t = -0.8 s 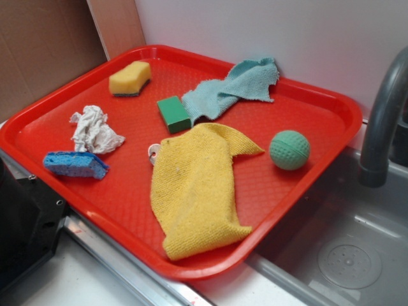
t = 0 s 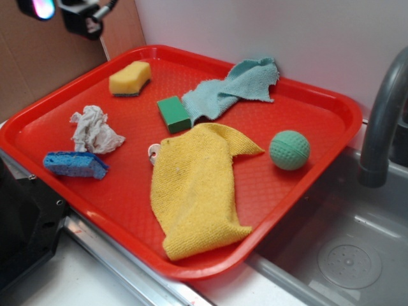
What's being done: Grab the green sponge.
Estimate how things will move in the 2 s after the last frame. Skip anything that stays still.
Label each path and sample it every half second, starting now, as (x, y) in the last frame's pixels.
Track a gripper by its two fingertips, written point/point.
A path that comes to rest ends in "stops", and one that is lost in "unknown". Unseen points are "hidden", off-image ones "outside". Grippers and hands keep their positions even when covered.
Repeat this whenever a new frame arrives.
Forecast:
yellow sponge with green scouring pad: (130, 79) (130, 79) (130, 78) (133, 74) (85, 27)
robot's right gripper: (51, 22)/(91, 38) (87, 38)/(120, 55) (103, 65)/(137, 79) (123, 79)/(150, 88) (82, 37)/(100, 40)

